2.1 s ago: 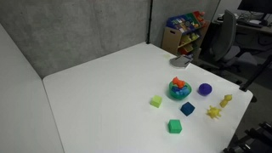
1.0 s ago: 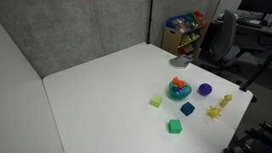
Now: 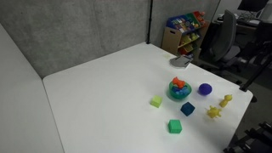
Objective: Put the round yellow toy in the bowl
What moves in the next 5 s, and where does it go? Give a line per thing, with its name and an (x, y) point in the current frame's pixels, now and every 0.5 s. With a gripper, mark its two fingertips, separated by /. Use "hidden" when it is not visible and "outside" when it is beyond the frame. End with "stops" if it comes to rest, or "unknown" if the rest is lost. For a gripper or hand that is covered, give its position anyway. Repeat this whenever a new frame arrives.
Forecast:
round yellow spiky toy: (214, 112) (214, 112) (214, 112) (214, 112) (214, 112) (214, 112) (214, 112) (213, 111) (211, 106) (207, 92) (199, 79)
gripper: (257, 65)/(243, 68) (251, 76)/(242, 81) (248, 78)/(239, 83) (240, 87)/(232, 93) (234, 98)/(226, 105) (228, 106)/(220, 112) (222, 110)/(214, 115) (217, 111)/(211, 115) (214, 108)/(210, 110) (209, 94)/(204, 95) (200, 80)/(195, 81)

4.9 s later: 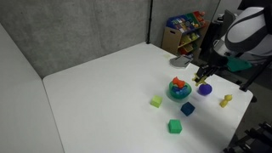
round yellow spiky toy: (199, 79) (194, 75) (189, 78) (182, 83) (180, 84) (179, 86) stops
gripper: (201, 81)/(196, 82) (196, 76)/(191, 77) (190, 80)/(185, 81) (183, 83)/(178, 83) (180, 85)/(176, 86) (182, 87)/(176, 88) (183, 82)/(174, 83) (189, 73)/(179, 73) (210, 62)/(200, 64) (243, 48)/(233, 53) outside/(267, 37)

